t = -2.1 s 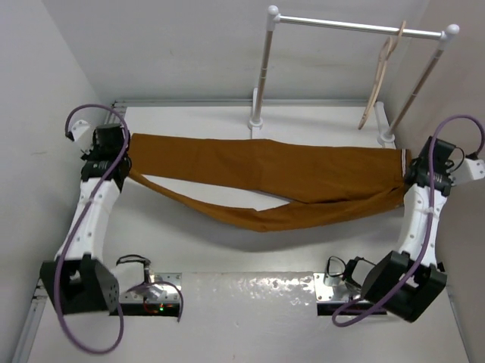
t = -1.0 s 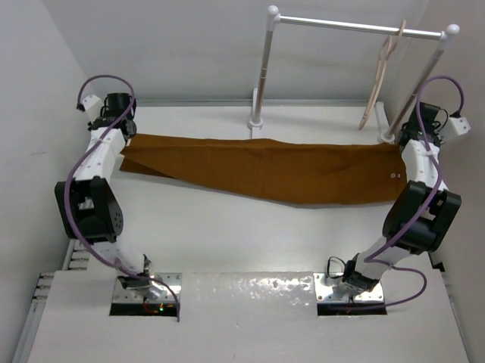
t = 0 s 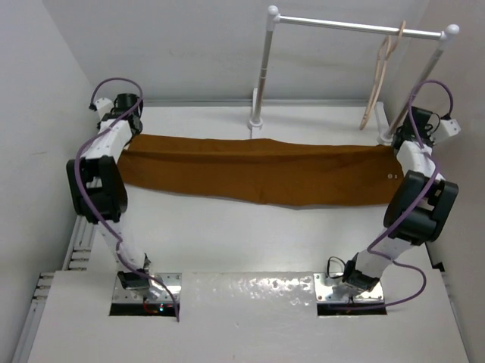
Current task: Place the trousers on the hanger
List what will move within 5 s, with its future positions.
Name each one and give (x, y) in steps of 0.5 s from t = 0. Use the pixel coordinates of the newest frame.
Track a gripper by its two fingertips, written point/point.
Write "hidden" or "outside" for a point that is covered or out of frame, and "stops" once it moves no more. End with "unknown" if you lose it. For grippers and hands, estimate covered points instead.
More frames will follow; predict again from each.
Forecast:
brown trousers: (271, 171) (269, 167) (271, 164) (273, 164) (276, 164) (278, 163) (275, 163) (249, 171) (246, 172) (246, 172) (246, 177)
robot's left gripper: (110, 149)/(112, 148) (120, 137)/(122, 136) (124, 132)/(127, 130) (122, 136)/(130, 131) (117, 169)/(124, 161) (127, 164)/(134, 155) (127, 158)/(128, 157) (93, 180)/(95, 178) (92, 174)/(97, 168) (195, 145)/(200, 142) (233, 173)/(238, 172)
robot's right gripper: (414, 147)/(414, 147) (406, 138)/(406, 138) (402, 138)/(403, 139) (391, 130)/(392, 132) (345, 166)/(345, 166) (327, 163)/(330, 166) (326, 169)/(330, 172) (347, 183)/(358, 196) (363, 189)/(371, 210) (367, 192)/(367, 192) (369, 206)/(375, 227)

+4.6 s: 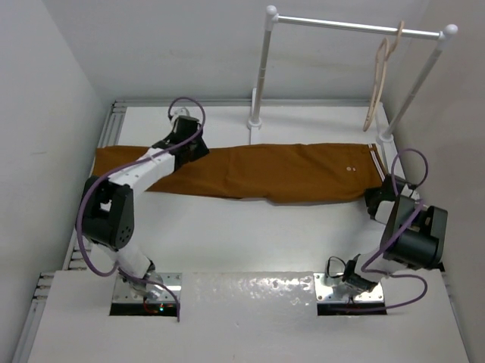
brown trousers: (246, 172) (247, 177) (247, 180) (247, 180) (236, 184) (242, 186) (246, 184) (245, 182) (241, 180) (236, 179) (228, 181)
robot's left gripper: (201, 152)/(206, 149) (233, 178)/(238, 177) (231, 183)/(236, 183) (229, 181)/(231, 181) (227, 194)/(229, 193) (254, 207)/(256, 207) (272, 216)/(274, 216) (250, 211)/(251, 211) (277, 220)/(279, 220) (237, 195)/(241, 195) (165, 177)/(171, 175)
robot's right gripper: (367, 193)/(367, 193) (370, 208)/(376, 231) (378, 201)/(383, 219) (379, 197)/(380, 198) (373, 155)/(374, 156) (346, 122)/(346, 122) (289, 109)/(289, 109) (287, 103)/(288, 103) (260, 81)/(261, 81) (237, 81)/(238, 81) (182, 101)/(183, 101)

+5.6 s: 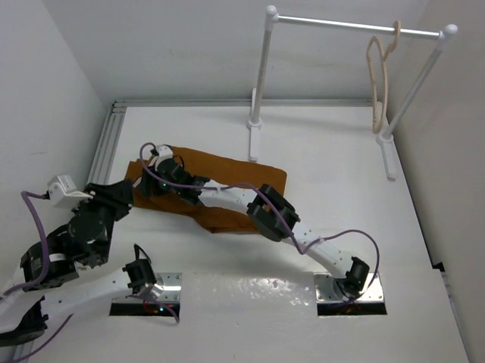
robot's left gripper: (128, 182)/(134, 178) (163, 171)/(173, 166) (149, 191)/(158, 181) (152, 188)/(158, 182) (143, 206)/(144, 204) (161, 178)/(162, 176) (231, 195)/(233, 195) (239, 207)/(240, 207) stops
robot's right gripper: (139, 186)/(152, 182) (221, 151)/(221, 151) (273, 206)/(288, 206) (273, 227)/(285, 228) (273, 229)/(275, 229) (290, 223)/(295, 224) (295, 190)/(295, 190) (322, 103)/(348, 107) (356, 79)/(379, 86) (366, 115)/(369, 117) (376, 109)/(377, 109)

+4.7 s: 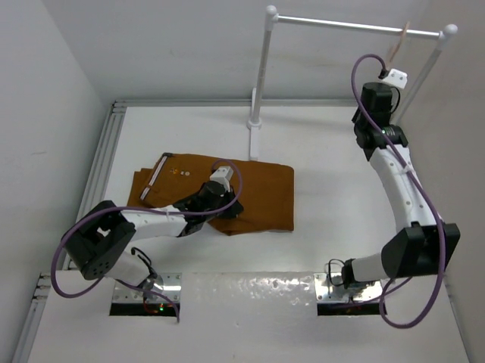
beige clothes hanger: (382, 76) (384, 73) (363, 102) (331, 135) (309, 157) (309, 158) (310, 158) (310, 159) (317, 160) (310, 168) (296, 180)
robot's left gripper: (242, 208)/(243, 208) (243, 208)/(245, 208) (248, 198)/(253, 199) (290, 159)/(298, 161) (302, 170)/(312, 170) (302, 166)/(314, 167) (315, 148)/(326, 149) (305, 153)/(319, 154) (319, 157)/(322, 157) (308, 167)/(310, 166) (290, 183)/(293, 183)
robot's right gripper: (370, 113)/(371, 113) (374, 111)/(375, 111) (364, 136)/(365, 136) (328, 186)/(329, 186) (318, 191)/(319, 191) (319, 192)/(320, 192) (318, 193)/(318, 193) (319, 194)/(320, 194) (317, 199)/(317, 199) (308, 199)/(321, 199) (296, 211)/(310, 212)

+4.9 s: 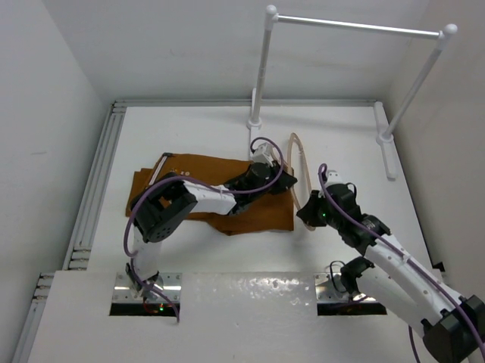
brown trousers: (214, 192) (214, 192) (214, 192) (214, 192) (219, 192) (231, 192) (240, 193) (243, 193) (245, 193) stops
beige clothes hanger: (296, 177) (294, 190) (291, 194) (290, 194) (282, 189) (262, 188) (247, 190) (240, 191) (235, 189) (237, 185) (245, 179)
robot's left gripper: (293, 181)/(295, 180) (283, 197)/(286, 196) (283, 196)/(285, 196) (282, 195)/(284, 194) (277, 192)/(280, 191) (254, 188)/(257, 188) (237, 193)/(240, 193) (229, 192)/(232, 191) (228, 187)/(231, 186) (227, 186)/(230, 186) (246, 176)/(249, 176)
robot's right gripper: (301, 212)/(303, 212) (310, 201)/(310, 201) (300, 201)/(304, 202) (286, 201)/(294, 204) (291, 198)/(291, 198) (310, 194)/(310, 194) (318, 194)/(318, 194) (321, 195)/(321, 195) (320, 201)/(320, 201) (323, 201)/(323, 201) (322, 179)/(333, 186)

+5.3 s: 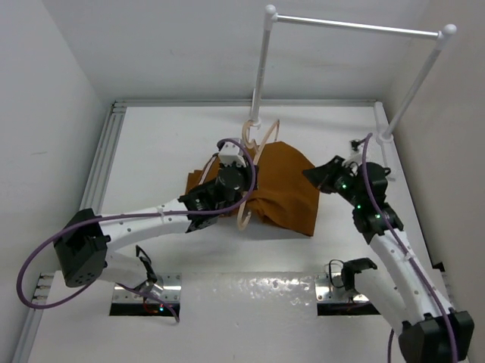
brown trousers: (256, 188) (264, 188) (264, 186) (260, 175) (261, 173) (268, 168) (280, 155) (310, 125) (332, 116) (348, 127) (343, 128)
beige clothes hanger: (255, 169) (267, 164) (266, 164) (259, 160) (264, 157) (279, 138) (293, 117) (313, 84) (338, 72) (357, 77) (357, 78)
robot's left gripper: (255, 165)/(258, 166) (267, 163)/(270, 163) (266, 164)/(269, 164) (257, 164)/(260, 164) (245, 147)/(257, 147) (229, 151)/(241, 150) (230, 163)/(241, 162) (233, 170)/(245, 169) (235, 176)/(246, 175) (237, 178)/(249, 178) (237, 178)/(249, 178)
robot's right gripper: (304, 170)/(304, 170) (248, 204)/(258, 201) (239, 200)/(245, 198) (246, 201)/(249, 200) (261, 189)/(263, 189) (281, 160)/(282, 161) (293, 142)/(294, 143) (309, 108)/(310, 109) (341, 86)/(342, 88) (352, 94)/(352, 96) (352, 91)/(354, 101)

